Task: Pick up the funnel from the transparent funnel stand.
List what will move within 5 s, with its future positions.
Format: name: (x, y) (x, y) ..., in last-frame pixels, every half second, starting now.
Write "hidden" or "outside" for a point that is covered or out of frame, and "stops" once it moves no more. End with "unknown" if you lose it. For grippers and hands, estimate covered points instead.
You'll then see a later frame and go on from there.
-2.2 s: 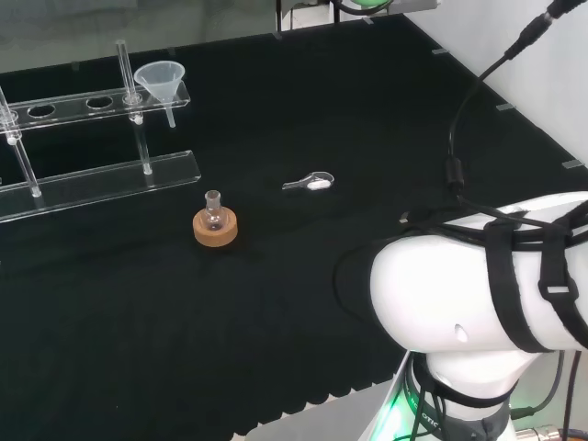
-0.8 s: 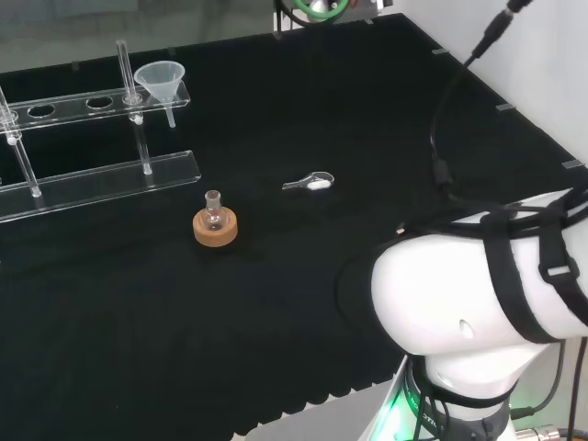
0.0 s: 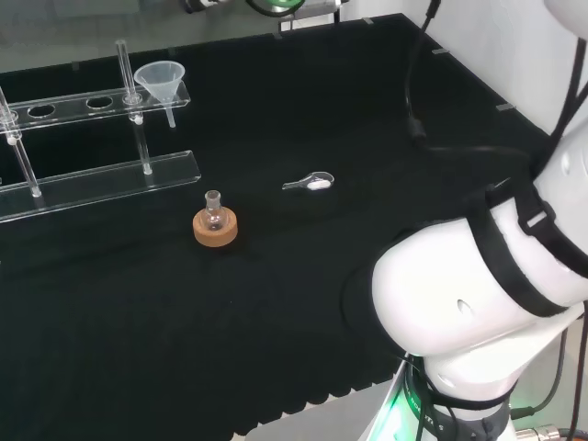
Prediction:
robot's hand: outside outside outside (131, 7) (140, 23) (152, 31) (150, 8) (144, 12) (137, 29) (140, 49) (140, 49)

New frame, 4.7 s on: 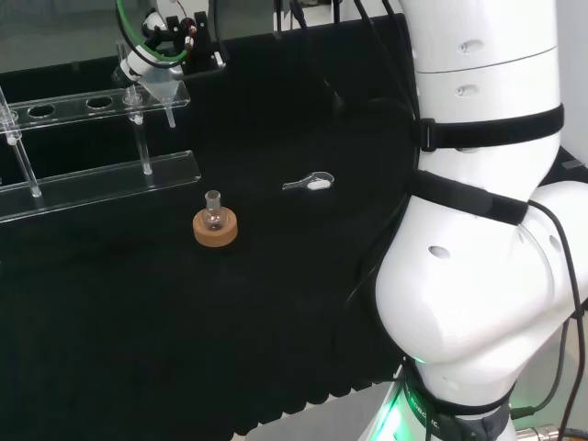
robot's hand: (141, 51) (138, 50) (135, 58) (140, 64) (149, 62) (153, 66) (157, 68) (162, 73) (162, 72) (162, 78) (162, 76)

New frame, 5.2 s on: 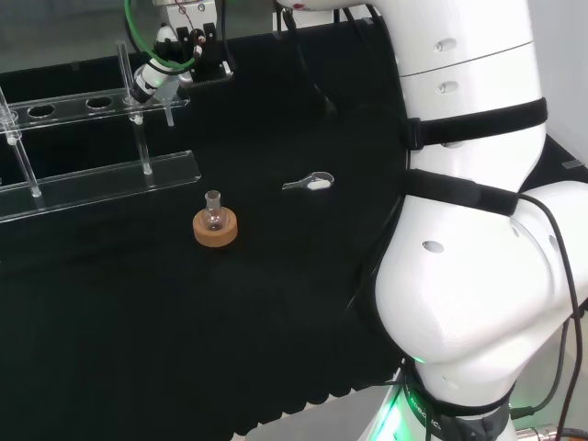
translucent plastic funnel: (161, 84) (161, 84) (161, 83) (160, 82) (160, 81) (160, 80) (158, 78) (156, 76) (155, 72) (154, 63) (154, 57)
robot's hand: (162, 75) (160, 78) (160, 80) (164, 80) (165, 81) (162, 81) (160, 83) (160, 78) (152, 69) (150, 67) (151, 61)

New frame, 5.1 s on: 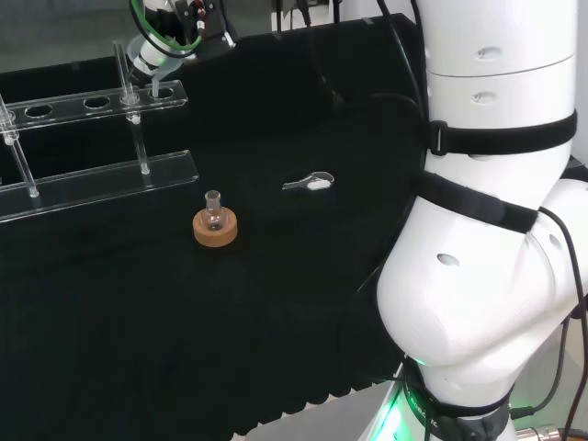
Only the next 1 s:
translucent plastic funnel: (154, 56) (156, 42) (156, 27)
robot's hand: (152, 61) (154, 48) (156, 36)

